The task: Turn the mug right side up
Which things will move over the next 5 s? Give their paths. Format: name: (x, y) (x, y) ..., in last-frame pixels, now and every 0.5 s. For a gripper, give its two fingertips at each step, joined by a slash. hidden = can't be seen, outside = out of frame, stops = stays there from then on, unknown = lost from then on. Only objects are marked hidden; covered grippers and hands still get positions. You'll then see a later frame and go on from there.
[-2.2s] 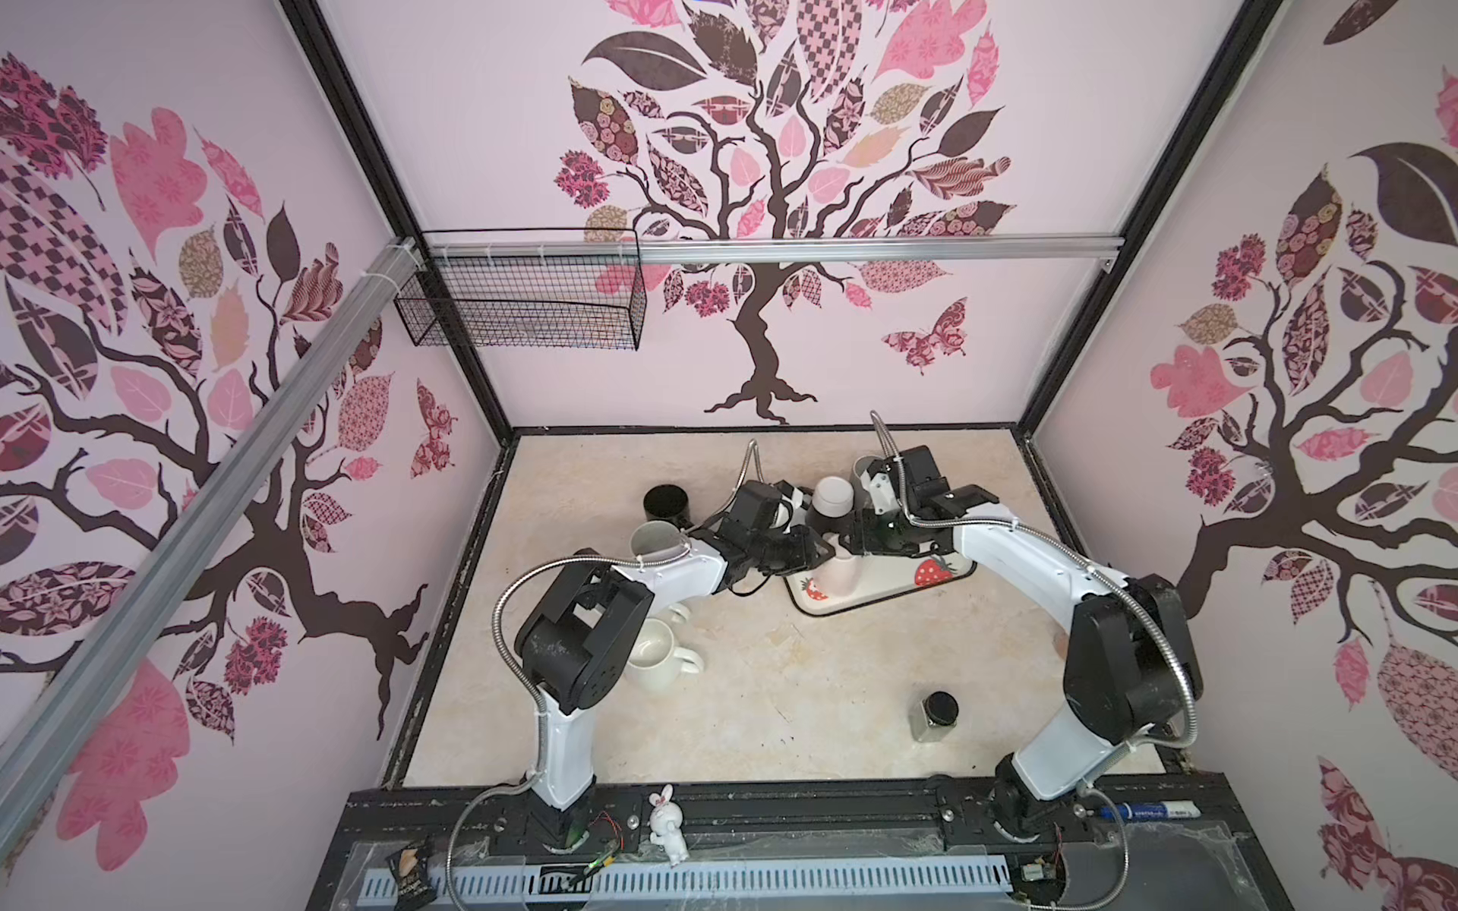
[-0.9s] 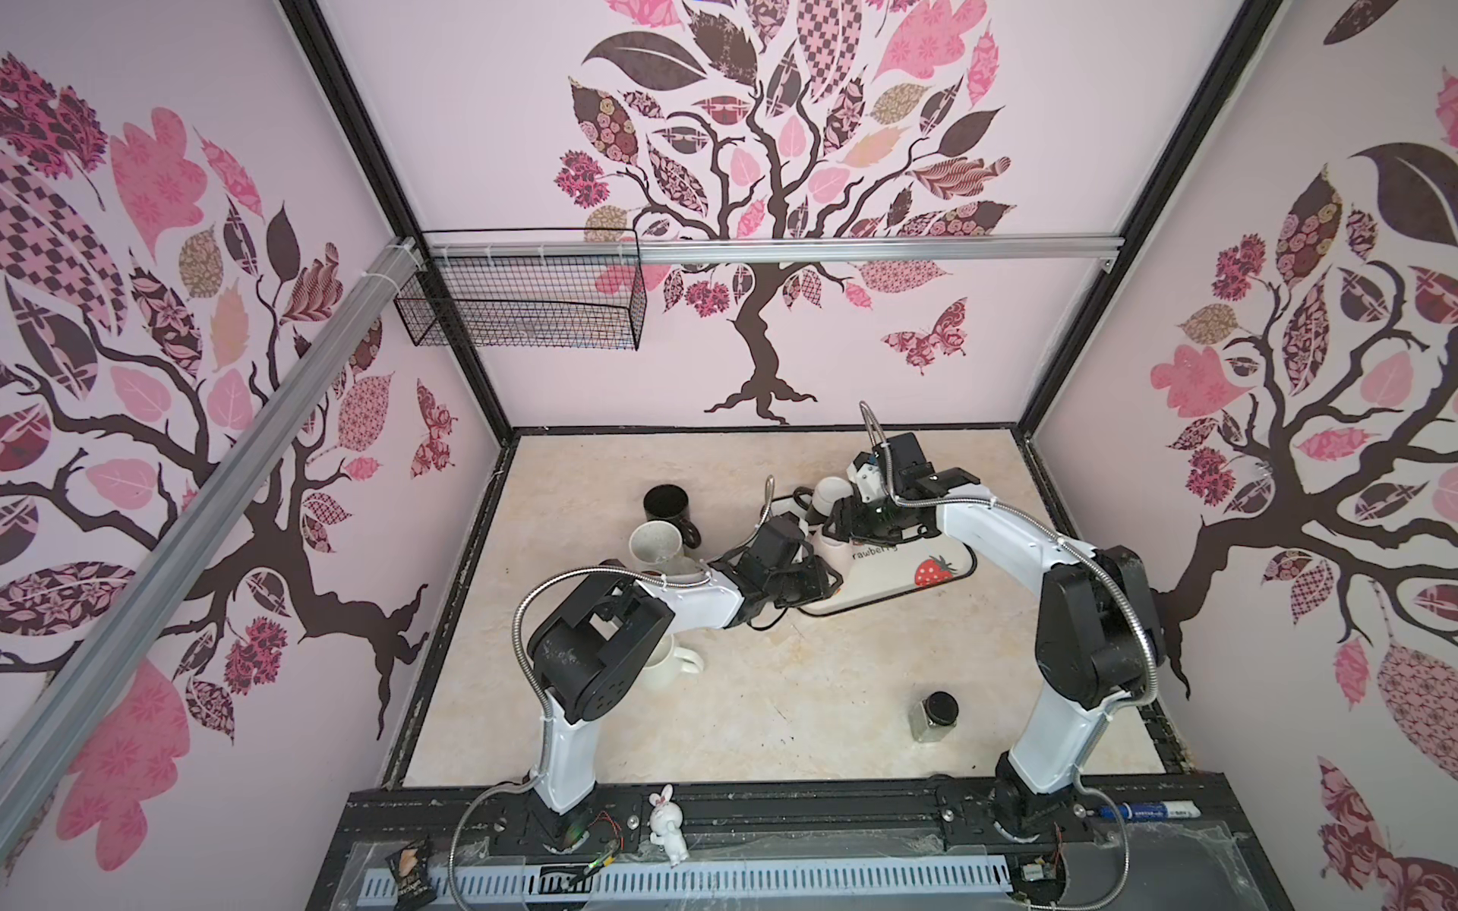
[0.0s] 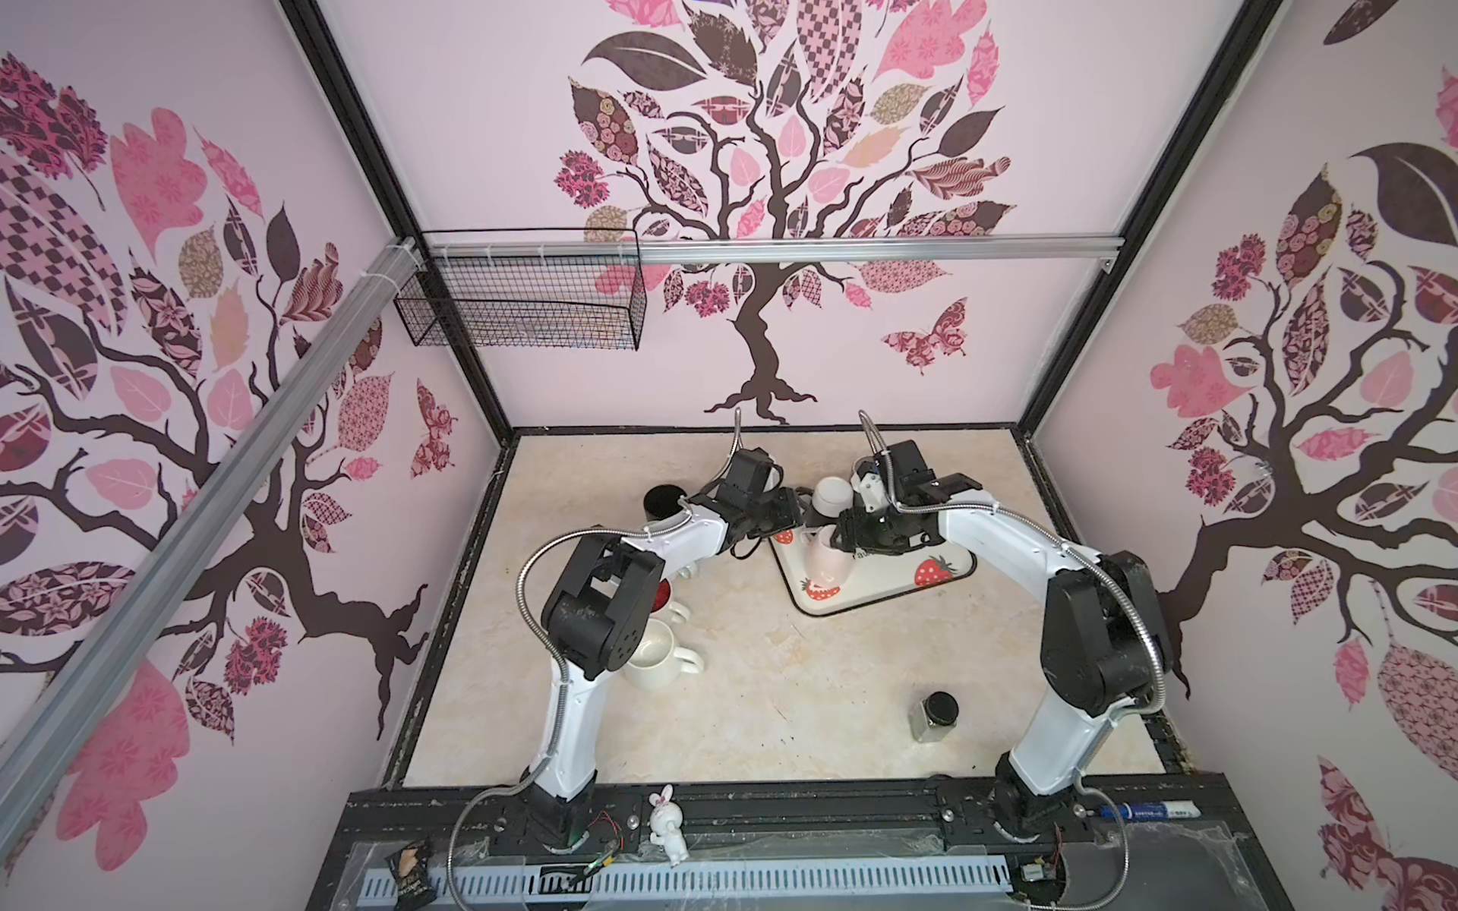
pale pink mug: (829, 558) (831, 558) (842, 562) (843, 563) (846, 560) (848, 557) (848, 548) (841, 528) (843, 513) (851, 527) (854, 537)
left gripper: (813, 522)/(809, 506) (822, 526)/(818, 512) (812, 566)/(808, 551) (807, 572)/(823, 545) (819, 578)/(837, 543) (829, 571)/(846, 534) (831, 563)/(849, 526) (833, 552)/(843, 513) (836, 543)/(845, 506) (862, 557)/(854, 540) (870, 566)/(861, 553)
right gripper: (831, 547)/(829, 533) (838, 547)/(836, 533) (854, 545)/(850, 531) (855, 567)/(850, 553) (861, 585)/(857, 569) (862, 594)/(857, 578) (868, 596)/(860, 577) (879, 598)/(865, 574) (884, 588)/(868, 561) (880, 552)/(870, 526) (879, 555)/(874, 534)

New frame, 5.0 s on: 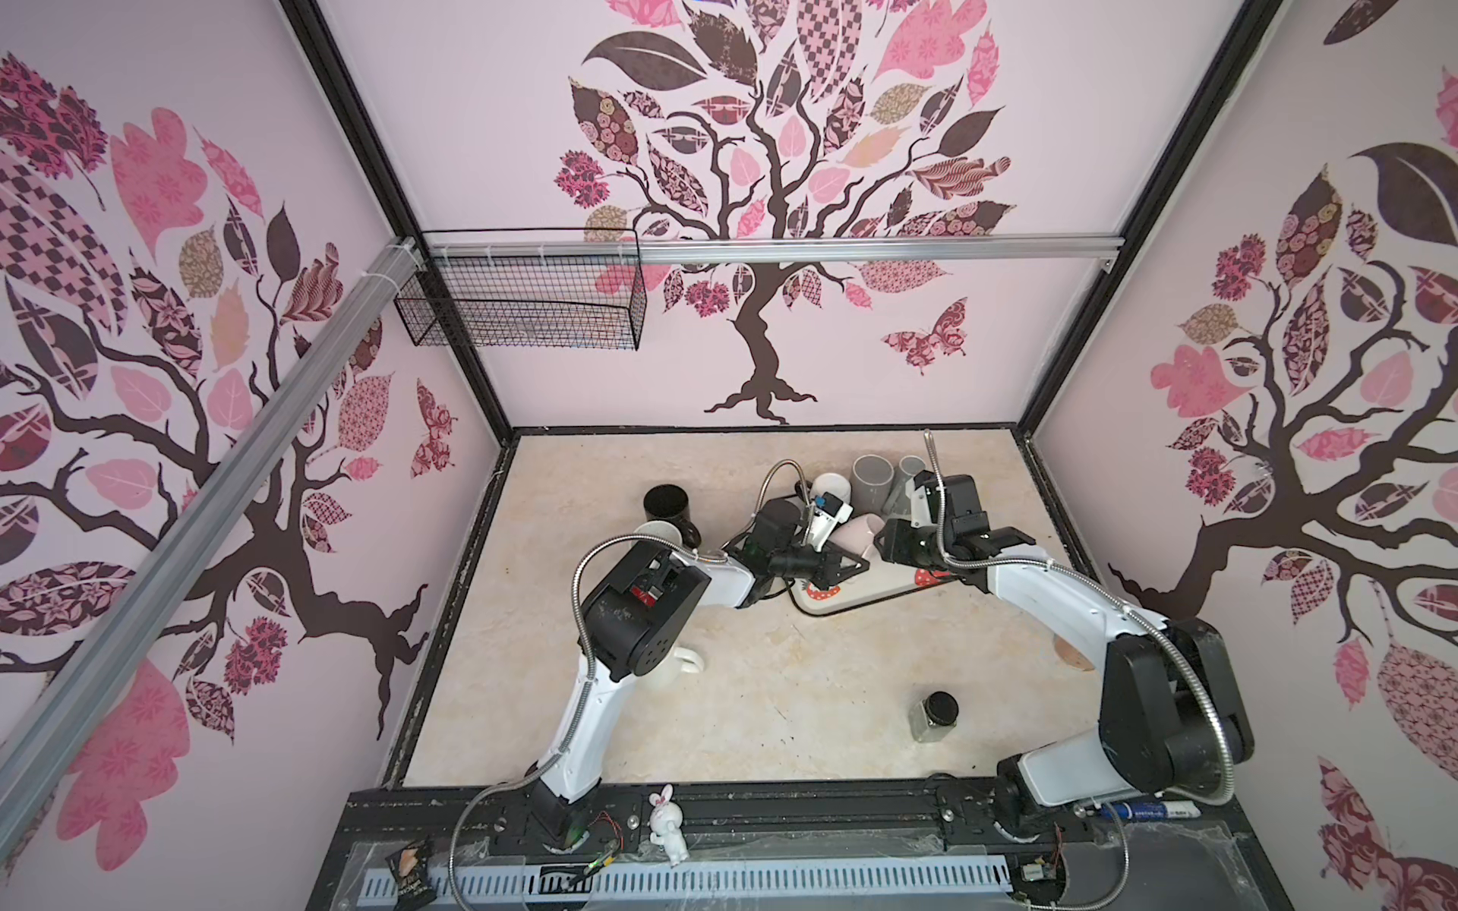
pale pink mug: (854, 537) (845, 537) (846, 538) (848, 542) (852, 542) (841, 490) (826, 474) (814, 468) (801, 474) (789, 482) (760, 491)
left gripper: (870, 567)/(861, 553) (861, 569)/(852, 555) (854, 564)/(845, 550) (841, 569)/(831, 558) (811, 553)/(797, 542) (772, 540)/(775, 524) (786, 530)/(784, 514) (797, 521)/(789, 505) (794, 521)/(785, 506) (787, 523)/(777, 509) (767, 527)/(758, 514)
right gripper: (879, 556)/(875, 535) (865, 558)/(863, 538) (859, 563)/(856, 543) (861, 565)/(854, 547) (870, 567)/(866, 551) (854, 531)/(847, 517) (832, 514)/(826, 500) (816, 511)/(812, 495) (809, 518)/(804, 503) (804, 527)/(798, 513) (803, 536)/(796, 521)

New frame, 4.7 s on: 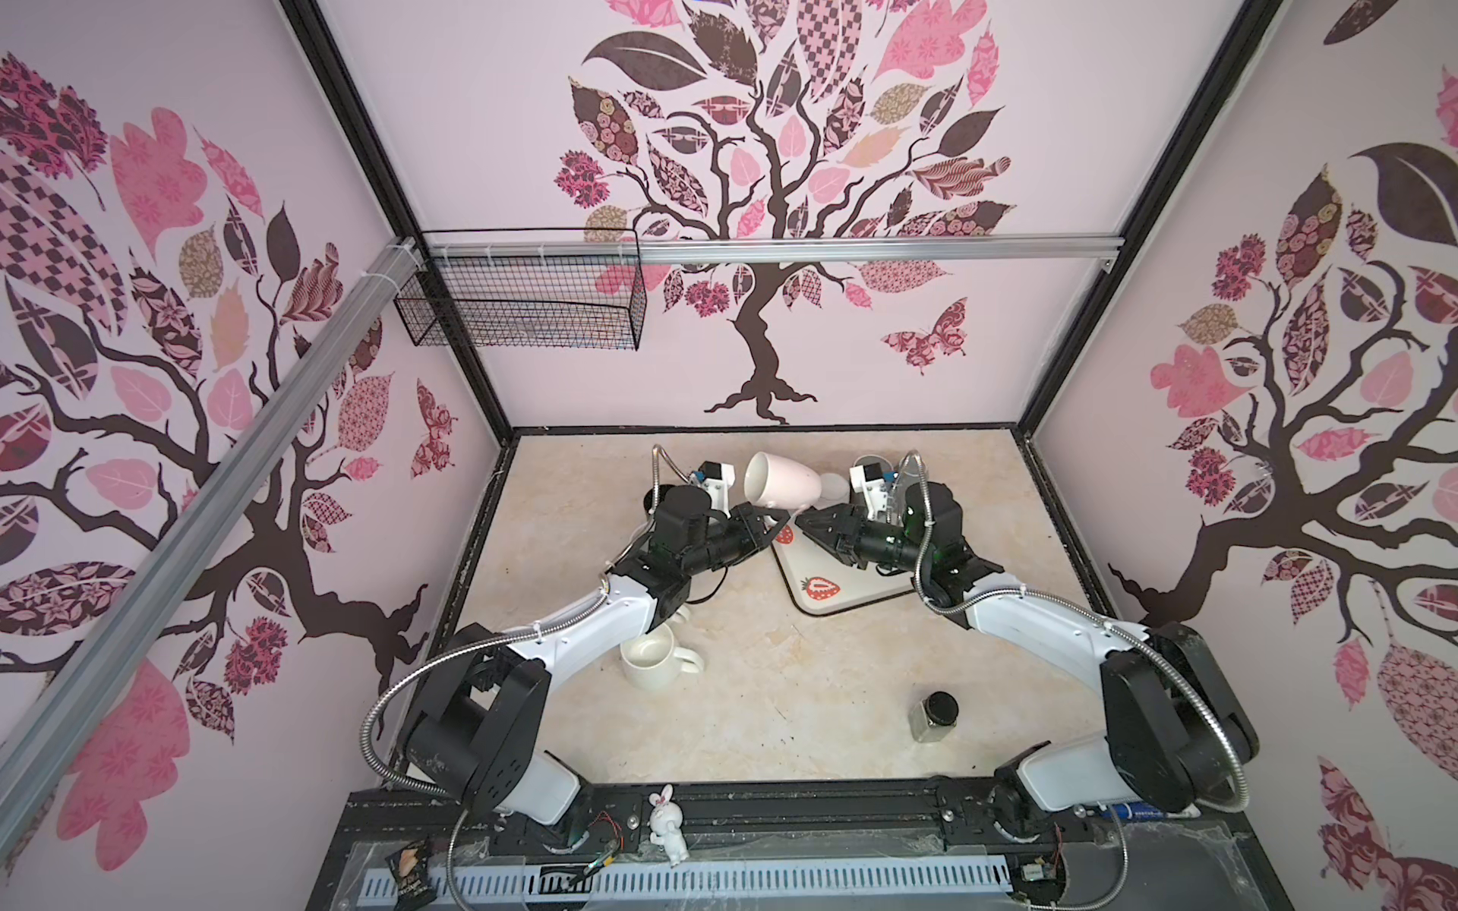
pale pink mug: (784, 485) (745, 494) (720, 496) (715, 503) (715, 503) (715, 503) hidden hidden (715, 503) stops
black and white mug: (825, 503) (825, 503) (825, 503) (825, 503) (825, 503) (825, 504) (827, 509) (840, 522) (873, 549) stops
left gripper: (784, 524)/(774, 510) (756, 528)/(747, 517) (734, 522)/(722, 515) (729, 526)/(718, 519) (729, 526)/(717, 519) (735, 523)/(720, 517) (746, 520)/(729, 512) (757, 523)/(745, 513) (806, 530)/(801, 514) (848, 527)/(844, 509) (858, 522)/(853, 505)
right gripper: (802, 531)/(795, 517) (804, 540)/(797, 524) (809, 537)/(804, 522) (825, 540)/(820, 522) (840, 514)/(837, 493) (821, 486)/(821, 466) (811, 494)/(808, 475) (827, 516)/(822, 500) (856, 551)/(847, 535) (862, 570)/(853, 554) (868, 570)/(860, 553)

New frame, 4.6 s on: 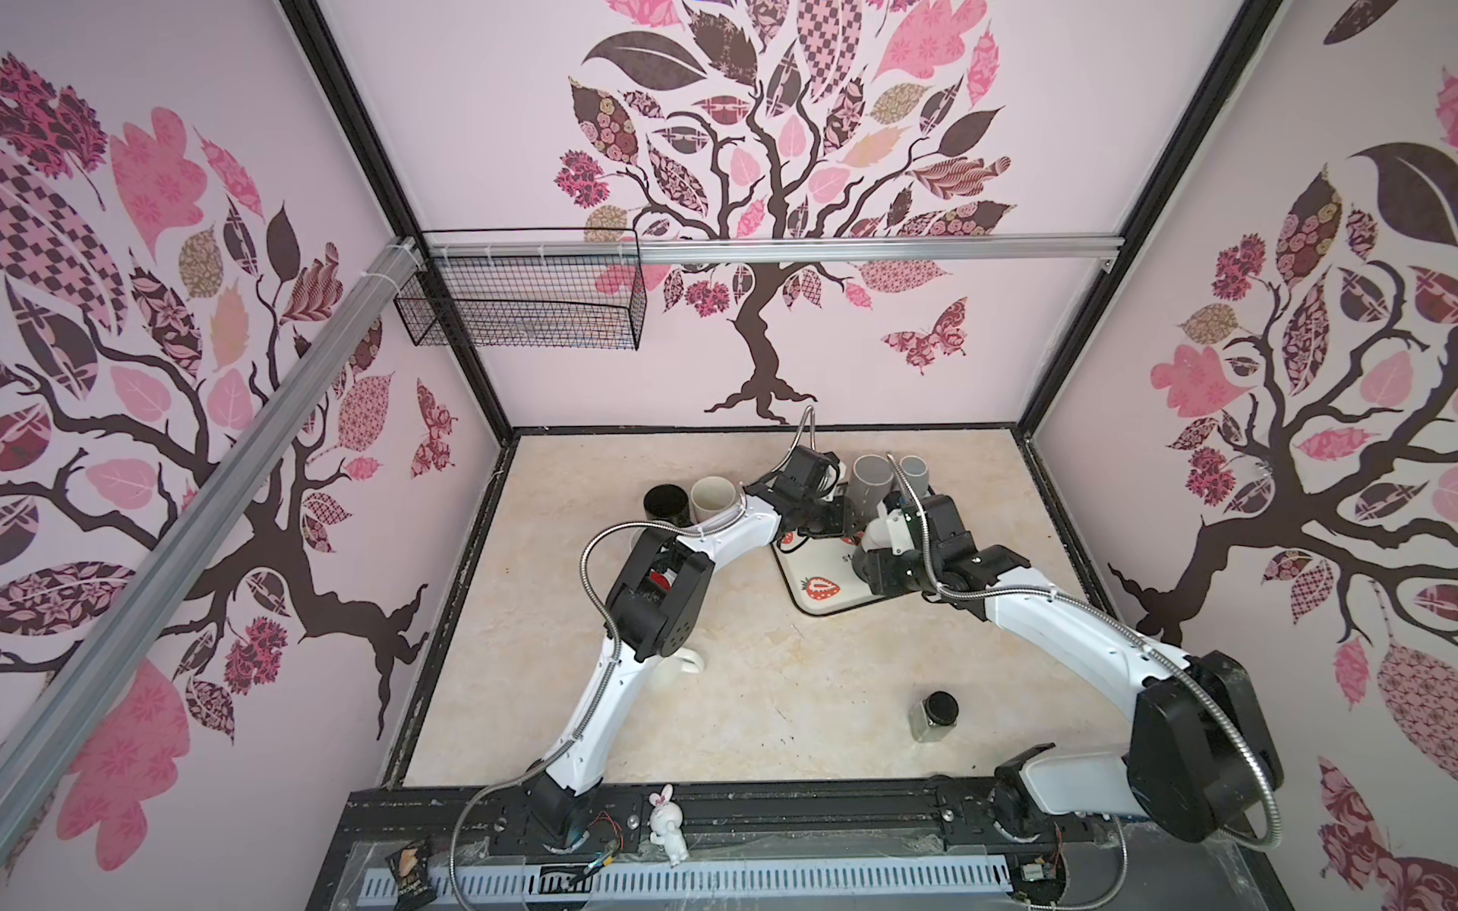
left gripper: (857, 526)/(852, 508) (858, 522)/(853, 504) (860, 517)/(854, 500) (861, 512)/(854, 496) (855, 531)/(848, 516) (849, 550)/(842, 536) (854, 552)/(847, 538) (870, 571)/(862, 557) (859, 577)/(850, 564) (840, 575)/(831, 562) (836, 567)/(827, 555)
right gripper: (863, 574)/(854, 558) (870, 569)/(862, 552) (876, 563)/(870, 546) (882, 558)/(877, 540) (889, 554)/(885, 536) (896, 550)/(894, 531) (891, 543)/(888, 525) (886, 543)/(884, 524) (883, 549)/(878, 532) (878, 553)/(871, 537) (882, 564)/(876, 548)

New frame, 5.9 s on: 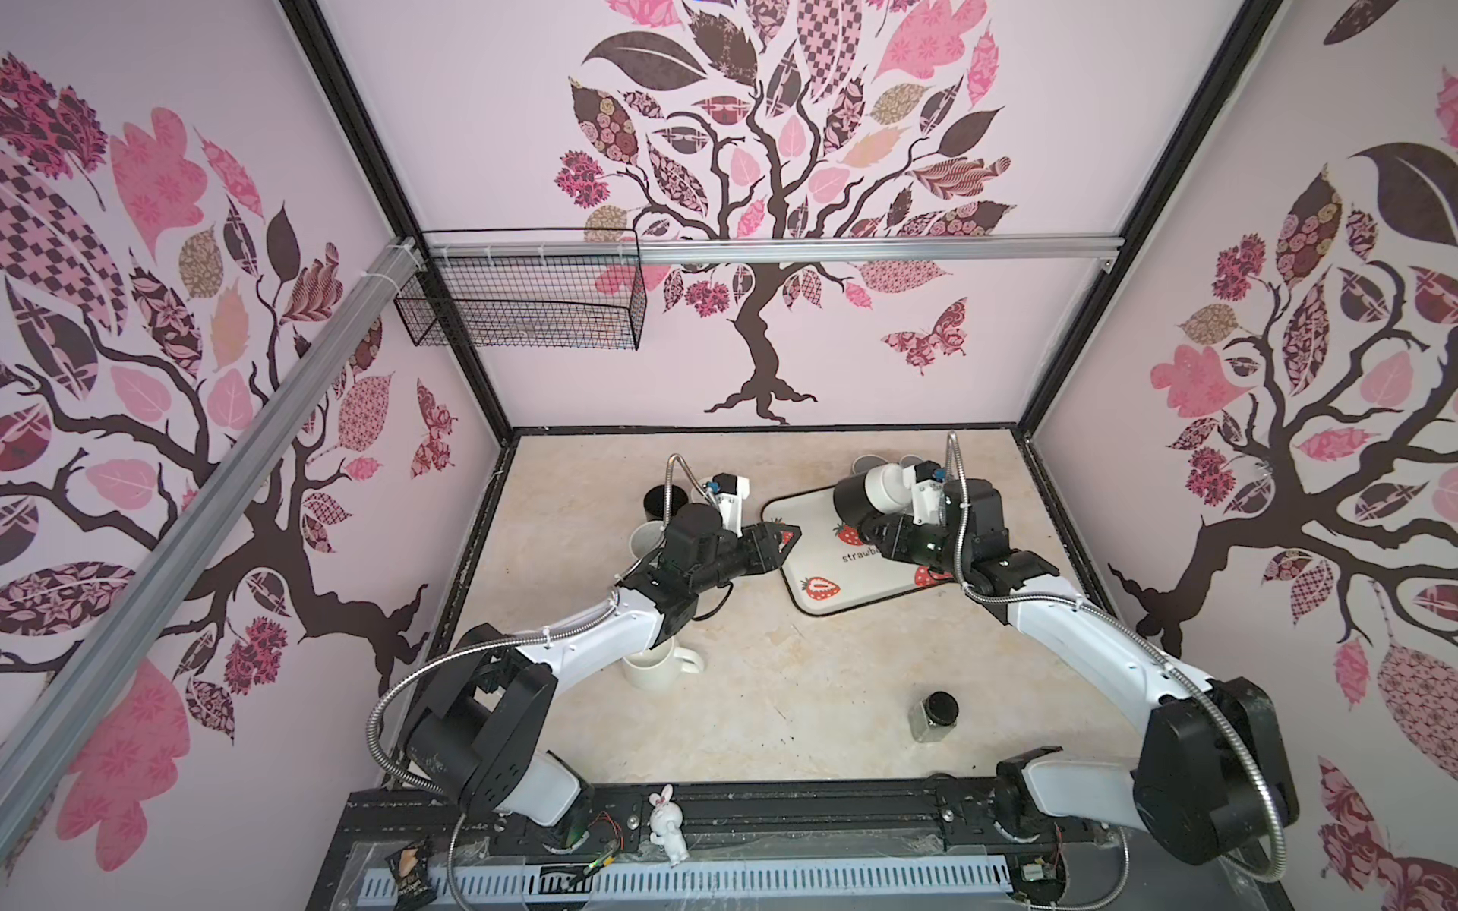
black and white mug: (872, 494) (852, 451) (836, 459) (828, 463) (825, 477) (821, 502) (786, 524) (729, 542) (720, 542) (718, 542) hidden
left gripper: (791, 549)/(788, 531) (809, 528)/(816, 512) (808, 522)/(815, 504) (809, 520)/(815, 500) (809, 532)/(811, 512) (806, 552)/(803, 533) (784, 567)/(777, 552) (750, 578)/(738, 569) (740, 574)/(727, 565) stops
right gripper: (868, 540)/(861, 526) (861, 501)/(857, 485) (845, 509)/(838, 493) (837, 513)/(830, 497) (833, 526)/(827, 510) (829, 549)/(824, 533) (828, 560)/(822, 545) (829, 563)/(822, 549) (841, 563)/(834, 547) (854, 569)/(847, 553) (860, 538)/(854, 522)

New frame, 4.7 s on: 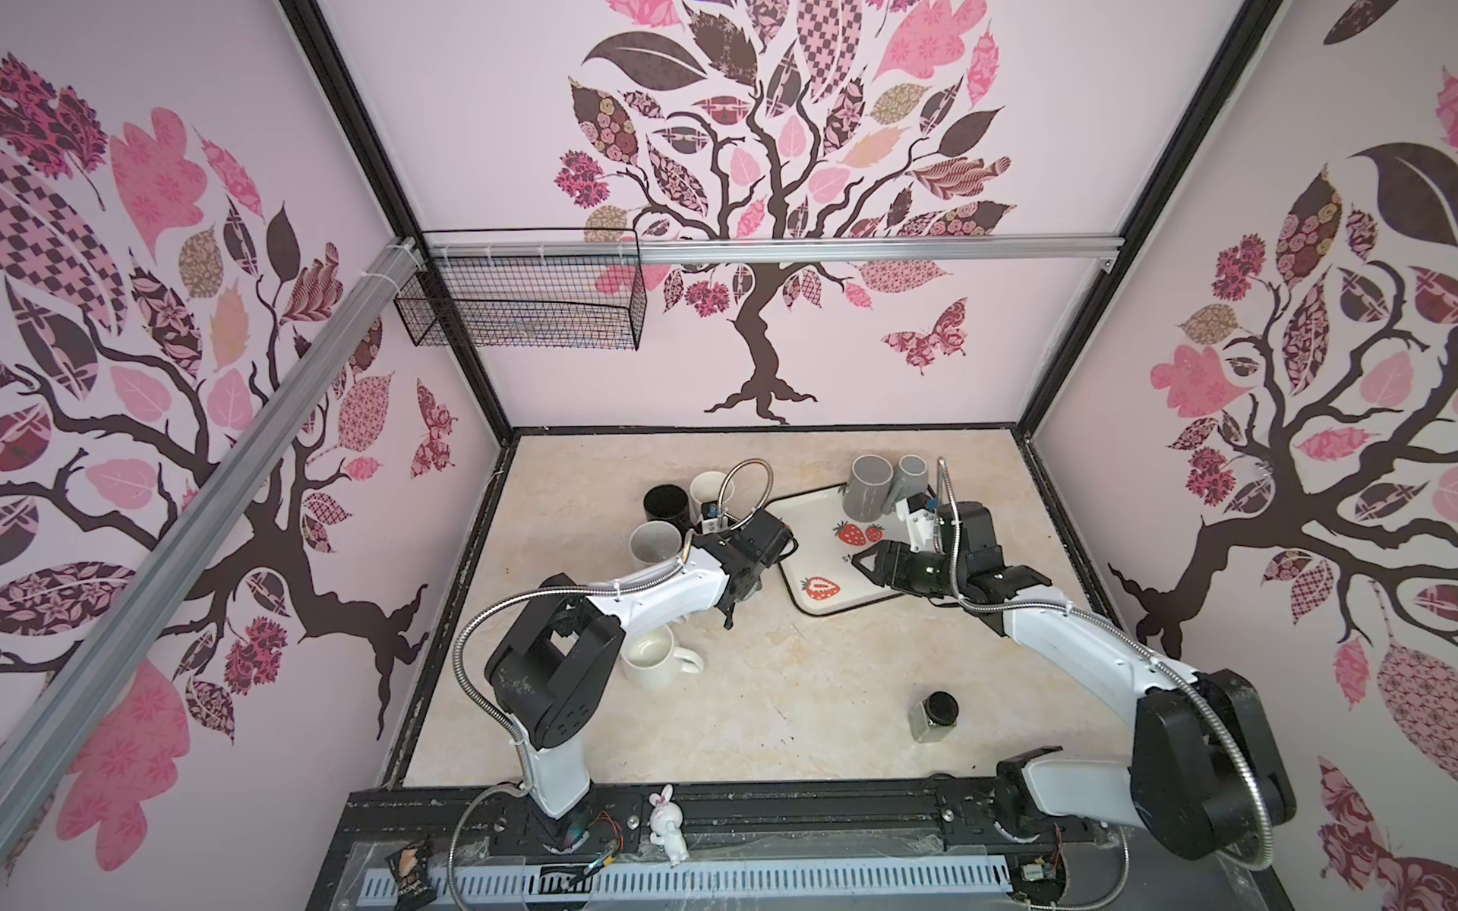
large gray mug: (868, 485) (868, 485) (868, 485) (857, 493) (853, 498) (851, 502) (849, 509) (843, 536) (830, 550) stops
left gripper: (740, 574)/(724, 565) (745, 563)/(730, 553) (750, 553)/(736, 542) (748, 563)/(736, 550) (770, 574)/(762, 559) (798, 585)/(794, 568) (826, 607)/(824, 589) (828, 599)/(828, 580) (813, 589)/(813, 566) (799, 582)/(799, 558) (790, 582)/(790, 560)
right gripper: (859, 572)/(852, 556) (860, 516)/(856, 499) (861, 465)/(859, 446) (861, 472)/(859, 454) (864, 470)/(860, 453) (867, 466)/(861, 450) (860, 477)/(853, 461) (869, 518)/(865, 502) (853, 557)/(848, 541) (841, 581)/(836, 565) (838, 581)/(831, 565)

